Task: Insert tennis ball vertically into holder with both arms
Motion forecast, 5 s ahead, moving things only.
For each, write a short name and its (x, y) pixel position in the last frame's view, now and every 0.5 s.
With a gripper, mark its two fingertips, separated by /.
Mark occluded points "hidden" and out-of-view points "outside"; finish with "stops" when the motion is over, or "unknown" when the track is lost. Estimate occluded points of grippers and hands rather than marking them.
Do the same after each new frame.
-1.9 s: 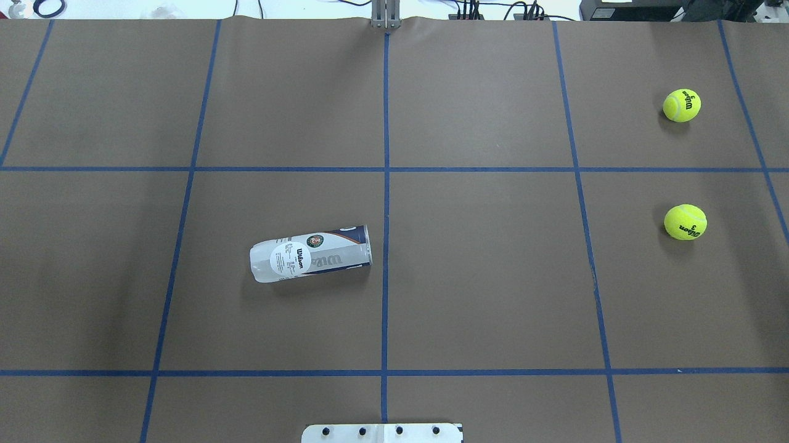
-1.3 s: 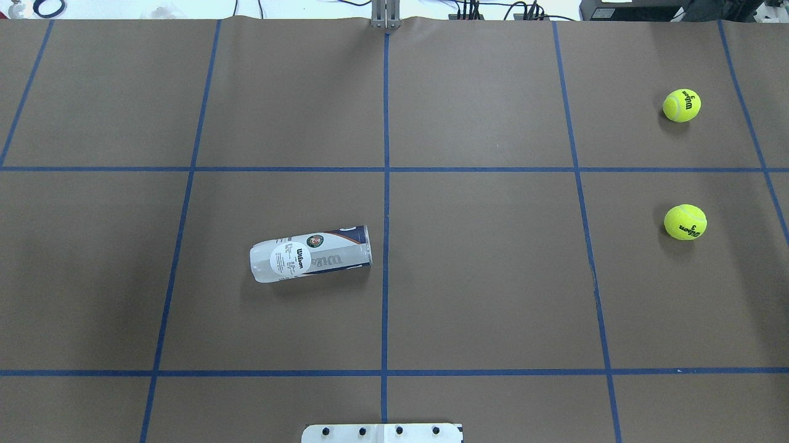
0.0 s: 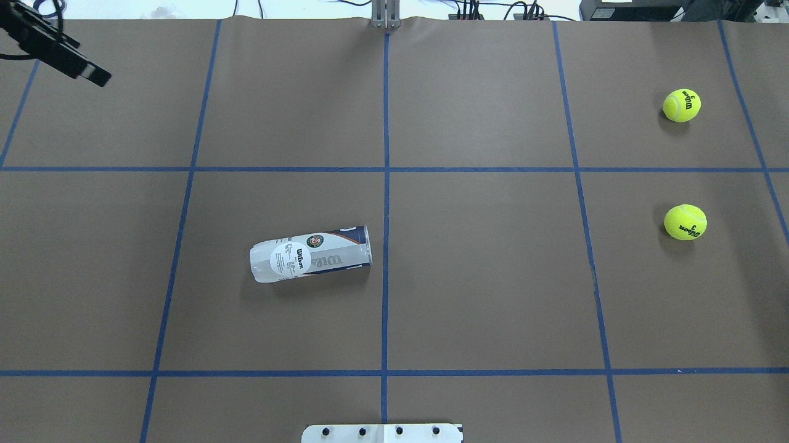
robot's left gripper: (79, 53)/(107, 82) (214, 109)/(233, 148) (311, 149)/(327, 195) (359, 172)/(373, 218) (370, 195)/(380, 241) (372, 204)/(380, 250) (366, 209)/(373, 254) (365, 217)/(372, 261) (368, 221)/(375, 264) (366, 220)/(373, 263) (359, 219)/(365, 262)

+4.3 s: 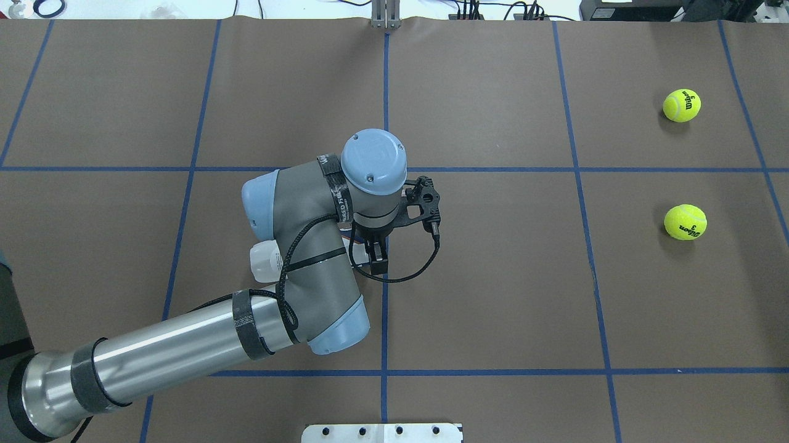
clear tennis ball can: (311, 253) (311, 253) (311, 252) (311, 255) (315, 254) (343, 223) (369, 193) (379, 165) (375, 148) (355, 146) (346, 150)
robot's left gripper: (368, 220)/(374, 263) (360, 219)/(366, 262) (361, 219)/(367, 262) (363, 222)/(370, 263) (368, 226)/(373, 263) (389, 199)/(396, 239) (418, 126)/(441, 167) (402, 91)/(432, 127) (374, 84)/(405, 113) (344, 93)/(372, 120) (336, 97)/(363, 127)

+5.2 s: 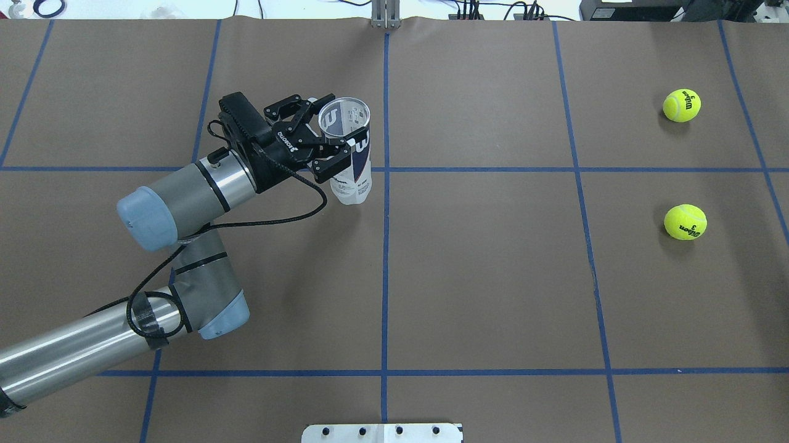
clear tennis ball can: (348, 150) (357, 163) (361, 167) (363, 171) (358, 171) (357, 175) (354, 178) stops
robot's left gripper: (337, 100)/(365, 130) (346, 117)/(375, 145) (354, 120)/(382, 151) (353, 125)/(381, 156) (347, 127)/(375, 158) (347, 131)/(375, 162) (347, 131)/(375, 162) (341, 129)/(374, 166) (343, 125)/(377, 162) (337, 115)/(373, 156) (289, 102)/(326, 144)

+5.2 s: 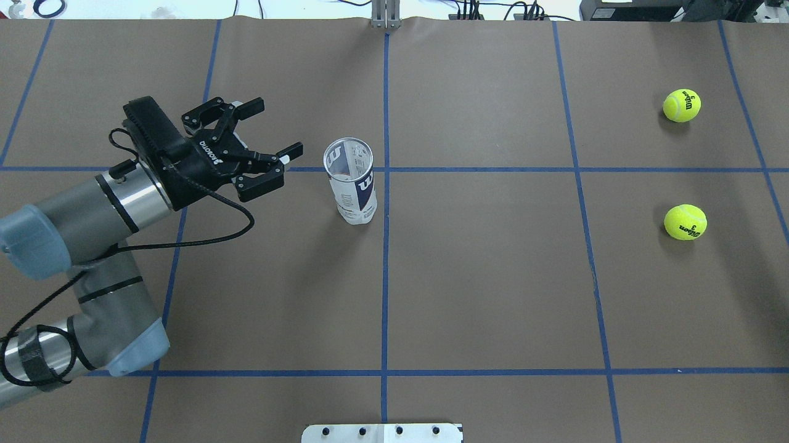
yellow tennis ball: (685, 223) (685, 223) (685, 223) (685, 223) (685, 223) (685, 223) (685, 223) (685, 223) (674, 218) (654, 193) (631, 158)
robot's left gripper: (264, 103)/(300, 144) (209, 123)/(235, 157) (200, 140)/(225, 170) (202, 146)/(227, 175) (204, 148)/(228, 176) (204, 147)/(229, 176) (205, 147)/(230, 176) (206, 147)/(231, 175) (207, 146)/(231, 175) (210, 146)/(234, 175) (245, 169)/(269, 200)
robot's right gripper: outside outside outside (714, 177)/(761, 179) (673, 198)/(718, 194) (672, 209)/(716, 202) (668, 218)/(711, 210) (664, 226)/(706, 218) (654, 217)/(683, 210) (643, 190)/(672, 185) (612, 153)/(641, 150)

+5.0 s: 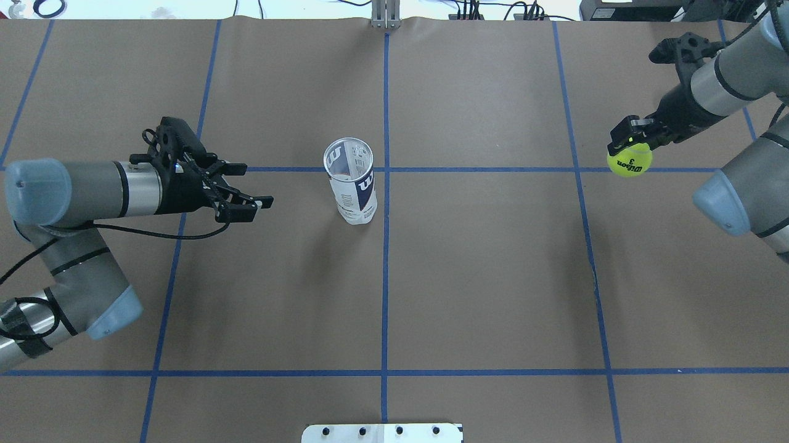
yellow tennis ball: (630, 158) (608, 143) (586, 128) (573, 120) (569, 118) stops
robot's left gripper: (246, 170)/(270, 200) (284, 192)/(312, 223) (314, 215)/(344, 246) (325, 211)/(356, 241) (325, 208)/(355, 238) (326, 203)/(357, 232) (332, 195)/(364, 224) (329, 187)/(361, 215) (337, 184)/(369, 212) (337, 179)/(369, 206) (343, 176)/(376, 203)
robot's right gripper: (612, 152)/(641, 150) (589, 133)/(619, 133) (565, 116)/(597, 121) (553, 110)/(585, 116) (550, 108)/(583, 115) stops

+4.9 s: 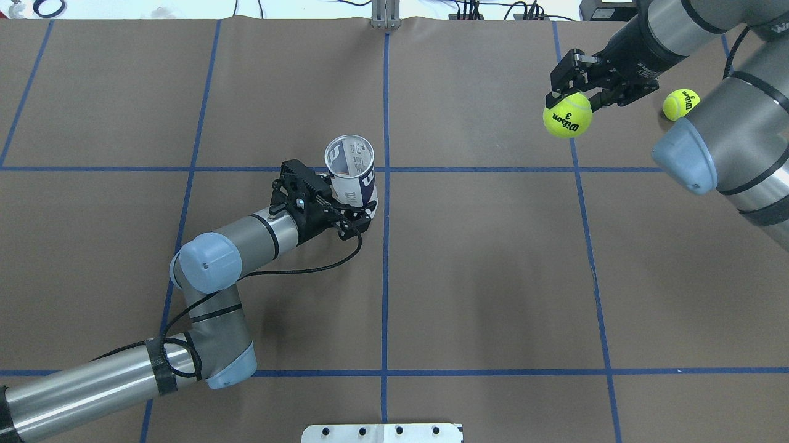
yellow tennis ball: (567, 114) (560, 111) (531, 107) (476, 109) (402, 118) (377, 128) (367, 127) (366, 131) (365, 133) (364, 152) (363, 173)
robot's right gripper: (548, 105)/(581, 111) (541, 101)/(574, 108) (512, 95)/(545, 105) (457, 97)/(492, 109) (382, 104)/(420, 118) (360, 115)/(398, 127) (349, 115)/(387, 126) (350, 119)/(387, 130) (348, 121)/(386, 132) (338, 114)/(392, 131) (336, 113)/(391, 130)

